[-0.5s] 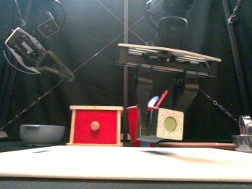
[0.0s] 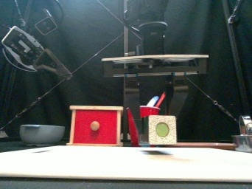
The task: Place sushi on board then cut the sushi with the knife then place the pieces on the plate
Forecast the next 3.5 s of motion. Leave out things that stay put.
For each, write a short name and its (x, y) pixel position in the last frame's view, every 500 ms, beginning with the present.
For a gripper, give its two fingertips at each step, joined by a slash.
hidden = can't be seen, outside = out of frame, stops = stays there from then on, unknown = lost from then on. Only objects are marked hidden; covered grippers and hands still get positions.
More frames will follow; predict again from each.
toy sushi roll: (158, 130) (157, 135) (156, 140) stops
left gripper: (71, 76)/(69, 78) (70, 74)/(68, 77) (69, 73)/(66, 75) (68, 71)/(66, 73) (69, 74)/(67, 76) (70, 78)/(68, 80) (68, 81)/(66, 83) (67, 83)/(65, 85)
right gripper: (141, 144)/(169, 142) (142, 109)/(166, 110) (143, 75)/(164, 78) (154, 59)/(167, 65) (162, 75)/(170, 84) (160, 91)/(167, 99) (158, 94)/(164, 102) (157, 96)/(163, 104)

